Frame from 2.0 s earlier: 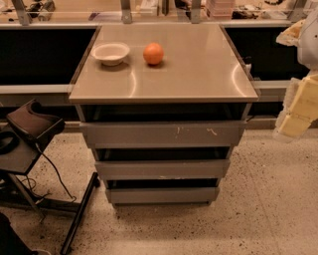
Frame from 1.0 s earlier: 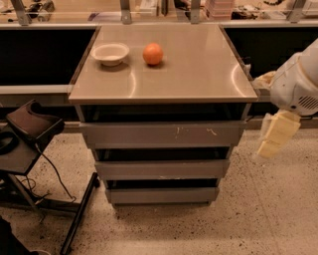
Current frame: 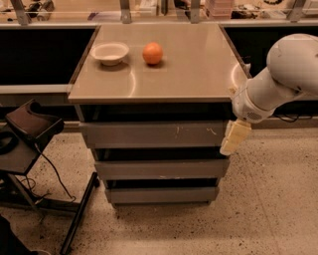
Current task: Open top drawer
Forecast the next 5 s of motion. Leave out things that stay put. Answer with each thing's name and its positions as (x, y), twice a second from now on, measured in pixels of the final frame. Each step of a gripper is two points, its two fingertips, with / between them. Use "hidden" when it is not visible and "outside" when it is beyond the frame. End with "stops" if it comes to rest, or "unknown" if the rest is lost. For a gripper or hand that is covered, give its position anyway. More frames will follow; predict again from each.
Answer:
robot gripper with yellow fingers: (229, 89)/(224, 153) (222, 97)/(218, 160) (213, 104)/(207, 163) (206, 106)/(197, 161) (192, 108)/(184, 158) (187, 111)/(179, 160) (181, 115)/(174, 162) (181, 117)/(173, 154) (180, 122)/(175, 147) (179, 125)/(175, 143) (179, 125)/(175, 143)

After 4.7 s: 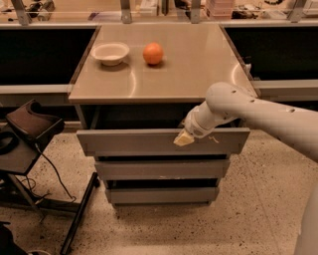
grey top drawer: (162, 119) (162, 119) (162, 119) (163, 121) (163, 127) (163, 129) (163, 134) (163, 135) (163, 137) (163, 139) (163, 142)
robot gripper with yellow fingers: (179, 125)/(175, 143) (179, 125)/(175, 143) (179, 125)/(175, 143) (178, 129)/(175, 147) (177, 140)/(175, 155) (177, 142)/(176, 158) (178, 149)/(176, 166) (178, 151)/(176, 168) (179, 154)/(177, 172) (180, 156)/(177, 175) (180, 161)/(177, 180)

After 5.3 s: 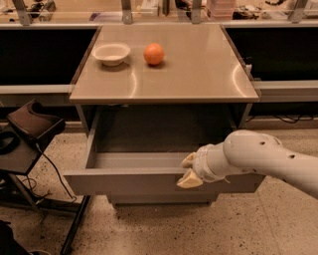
grey top drawer: (163, 145) (163, 147) (163, 150) (164, 151) (164, 155) (164, 156) (164, 158) stops
robot gripper with yellow fingers: (181, 165)/(177, 184) (181, 168)/(177, 188) (181, 171)/(177, 191) (181, 174)/(178, 194) (182, 179)/(178, 200) (182, 181)/(178, 202) (181, 183)/(177, 204) (181, 184)/(177, 205) (180, 184)/(176, 205) (181, 184)/(176, 205) (186, 173)/(177, 220)

